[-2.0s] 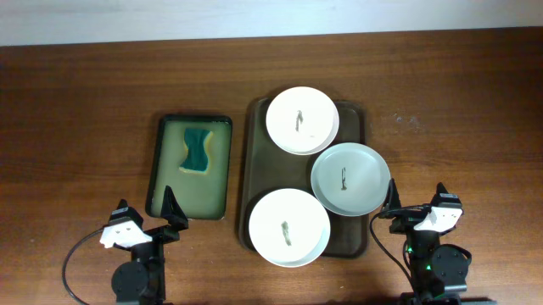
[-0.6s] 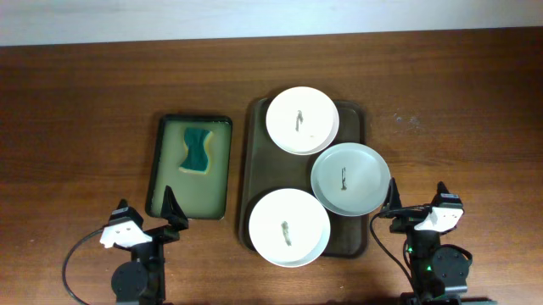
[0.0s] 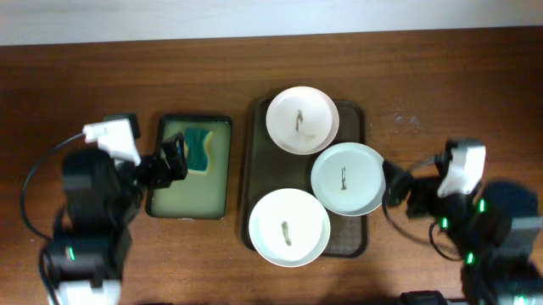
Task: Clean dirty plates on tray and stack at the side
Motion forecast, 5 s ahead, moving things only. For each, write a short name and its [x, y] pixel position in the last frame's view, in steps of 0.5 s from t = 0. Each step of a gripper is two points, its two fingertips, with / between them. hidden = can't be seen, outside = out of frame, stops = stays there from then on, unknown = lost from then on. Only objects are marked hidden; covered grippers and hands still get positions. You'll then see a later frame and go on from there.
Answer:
green and yellow sponge: [197, 151] [197, 151] [198, 145] [292, 155] [335, 165] [340, 168] [344, 164] [292, 152] [205, 137] [190, 158] [191, 161]
pale pink plate: [302, 120] [302, 120] [302, 120] [300, 117] [295, 112] [291, 109] stops
pale blue plate: [350, 179] [350, 179] [350, 179] [348, 172] [344, 166] [343, 163] [343, 161] [346, 164] [351, 152] [350, 143] [394, 151]
robot's left gripper: [134, 142]/[182, 136] [184, 152]/[206, 148] [200, 141]/[200, 141] [294, 130]/[294, 130] [346, 168]/[346, 168] [317, 155]/[317, 155] [349, 160]/[349, 160] [306, 139]/[306, 139] [190, 146]/[190, 146] [190, 163]/[190, 163] [191, 163]/[191, 163]
robot's right gripper: [386, 161]/[432, 156] [349, 149]/[381, 149] [380, 149]/[389, 151] [385, 175]/[390, 176] [380, 175]/[380, 175] [371, 176]/[372, 176] [377, 176]/[377, 176] [376, 177]/[376, 177] [385, 153]/[385, 153] [372, 142]/[373, 142] [378, 139]/[378, 139]

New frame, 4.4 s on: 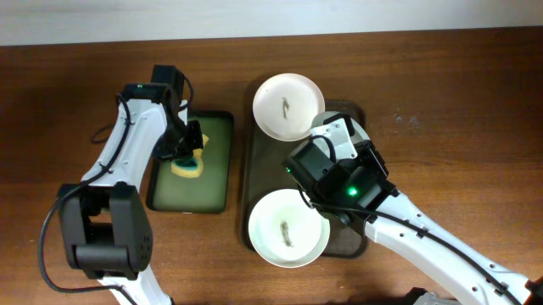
green and yellow sponge: [190, 158] [191, 161] [192, 164] [193, 165] [193, 164] [193, 164] [193, 164] [195, 162] [205, 148] [292, 167] [305, 170]
pale blue plate: [341, 141] [385, 149] [429, 157] [445, 164] [443, 169] stops
cream white plate: [289, 227] [289, 227] [289, 227] [290, 228] [291, 231] [311, 193] [311, 194] [311, 182] [312, 181] [312, 177] [311, 174]
robot's left gripper: [189, 155]/[189, 155] [191, 163]/[191, 163] [191, 163]/[191, 163] [192, 163]/[192, 163] [192, 161]/[192, 161] [192, 161]/[192, 161] [192, 161]/[192, 161] [193, 161]/[193, 161] [195, 161]/[195, 161] [303, 159]/[303, 159] [292, 168]/[292, 168]
robot's right gripper: [370, 144]/[370, 144] [378, 139]/[378, 139] [437, 158]/[437, 158] [440, 167]/[461, 184] [323, 238]/[337, 234] [342, 192]/[350, 194] [344, 185]/[354, 184] [348, 180]/[348, 180] stops

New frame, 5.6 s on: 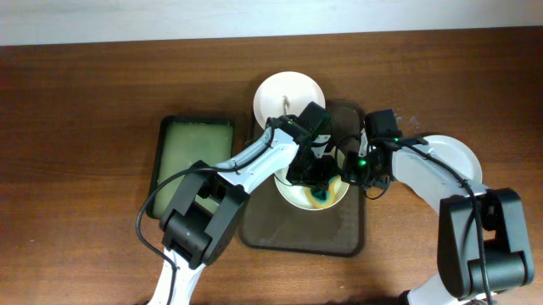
green and yellow sponge: [322, 186] [263, 174] [203, 162] [185, 162] [188, 165] stops
pale pink plate: [288, 105] [288, 103] [288, 101] [288, 100] [288, 100] [288, 100] [288, 100] [288, 100] [288, 100] [288, 100] [316, 162]
cream white plate: [311, 175] [310, 177] [308, 179] [316, 176] [321, 164] [311, 162] [325, 162] [383, 166] [441, 169] stops
robot's left gripper: [327, 187]/[327, 187] [273, 158]/[273, 158] [186, 139]/[186, 139] [185, 162]/[185, 162] stops
robot's right gripper: [346, 178]/[347, 178] [342, 177]/[342, 177] [343, 180]/[343, 180] [346, 187]/[347, 187] [356, 159]/[356, 159] [341, 160]/[342, 160] [342, 160]/[342, 160] [441, 158]/[441, 158] [453, 127]/[472, 142] [312, 108]/[326, 105] [355, 153]/[355, 153]

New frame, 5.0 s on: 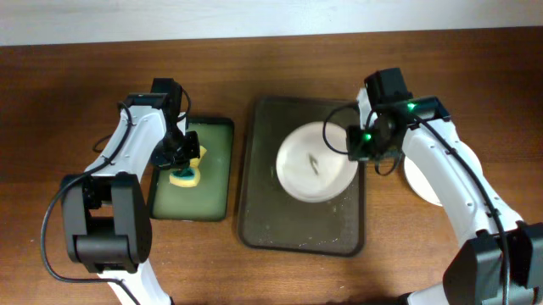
green and yellow sponge: [187, 167] [191, 161] [195, 149] [266, 145] [309, 174] [297, 172] [315, 170] [288, 172] [249, 176] [210, 180] [200, 178]
pale pink plate: [316, 162] [309, 174] [307, 176] [308, 175] [311, 169] [304, 168] [309, 163] [312, 161] [314, 160] [315, 159] [322, 148]
robot's left gripper: [186, 165]/[186, 165] [187, 158]/[187, 158] [194, 164]/[194, 164] [274, 147]/[274, 147] [322, 174]/[322, 174] [280, 167]/[280, 167] [323, 165]/[323, 165] [270, 154]/[270, 154] [200, 124]/[200, 124] [195, 173]/[197, 173] [165, 141]/[201, 136]
robot's right gripper: [355, 153]/[355, 153] [339, 151]/[354, 151] [341, 171]/[356, 170] [340, 171]/[340, 171] [348, 169]/[348, 169] [338, 171]/[338, 171] [344, 169]/[344, 169] [338, 170]/[339, 170] [352, 161]/[352, 161] [346, 159]/[346, 159] [356, 148]/[356, 148]

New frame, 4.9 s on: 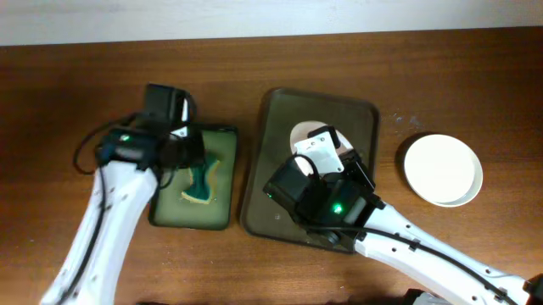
pale pink plate: [322, 150] [325, 140] [384, 126] [416, 140] [447, 155] [453, 158] stops
robot's left gripper: [182, 156]/[199, 154] [143, 142]/[195, 137] [142, 142]/[194, 137] [142, 142]/[194, 137] [142, 142]/[194, 137] [142, 143]/[194, 137] [142, 142]/[194, 137] [134, 139]/[187, 132] [113, 194]/[160, 184] [123, 200]/[166, 188] [125, 200]/[168, 188]
robot's right gripper: [354, 154]/[354, 154] [358, 143]/[358, 143] [430, 130]/[430, 130] [466, 157]/[486, 181] [404, 190]/[459, 167] [376, 182]/[421, 173] [368, 189]/[410, 179] stops

